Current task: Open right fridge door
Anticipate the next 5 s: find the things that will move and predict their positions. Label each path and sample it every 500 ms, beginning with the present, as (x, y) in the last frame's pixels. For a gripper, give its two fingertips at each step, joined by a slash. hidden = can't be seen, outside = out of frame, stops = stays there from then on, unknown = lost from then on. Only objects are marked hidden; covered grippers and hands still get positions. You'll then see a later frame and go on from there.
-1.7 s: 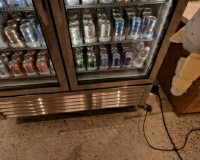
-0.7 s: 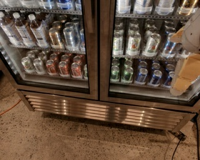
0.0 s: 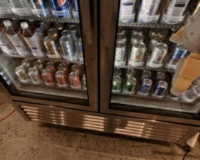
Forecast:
robot gripper: (170, 39)/(174, 93) (167, 43)/(171, 94) (154, 51)/(162, 98) (137, 60)/(149, 103) (133, 62)/(144, 104) (135, 61)/(144, 104) (136, 62)/(148, 104) (131, 68)/(151, 106) (123, 74)/(149, 107) (122, 75)/(146, 107) (124, 75)/(146, 110)

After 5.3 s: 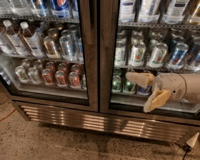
robot gripper: (126, 75)/(146, 111) (126, 72)/(143, 115) (125, 69)/(141, 118) (124, 64)/(140, 119) (124, 55)/(142, 112) (130, 31)/(155, 104) (128, 35)/(152, 104) (128, 38)/(150, 104) (127, 40)/(149, 103) (127, 41)/(149, 102) (127, 46)/(147, 102)

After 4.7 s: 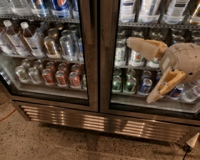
steel-framed glass fridge door: (151, 59) (151, 59) (151, 59) (151, 59) (151, 59) (159, 65) (147, 61) stops
robot gripper: (127, 42)/(148, 102) (127, 48)/(146, 102) (127, 54)/(143, 103) (127, 38)/(147, 96) (127, 33)/(148, 93) (126, 40)/(145, 95) (125, 42)/(143, 96) (124, 34)/(140, 85) (122, 28)/(136, 74) (122, 23)/(133, 62) (121, 20)/(130, 57)

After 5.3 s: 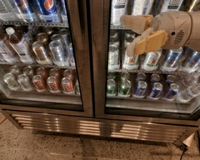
steel-framed glass fridge door: (147, 61) (147, 61) (147, 61) (147, 61) (153, 63) (159, 65) (159, 65) (159, 65) (159, 65) (157, 63) (156, 61)
robot gripper: (121, 20)/(128, 55) (120, 25)/(127, 58) (121, 24)/(123, 58) (120, 22)/(119, 57) (121, 22)/(117, 55) (122, 22)/(116, 53) (122, 22)/(112, 47) (122, 22)/(109, 38) (122, 22)/(112, 32) (116, 24)/(111, 32) (113, 25)/(111, 32)

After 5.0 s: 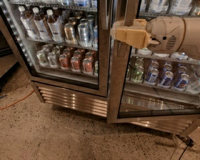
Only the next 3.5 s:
steel-framed glass fridge door: (156, 61) (155, 58) (153, 55) (120, 55) (111, 55) (113, 56) (115, 57) (117, 58)
robot gripper: (113, 25)/(111, 32) (117, 23)/(111, 32) (122, 21)/(111, 32) (112, 30)/(107, 35) (109, 41)/(107, 45) (109, 57)/(108, 60) (107, 79)/(106, 83) (105, 102)/(104, 106)

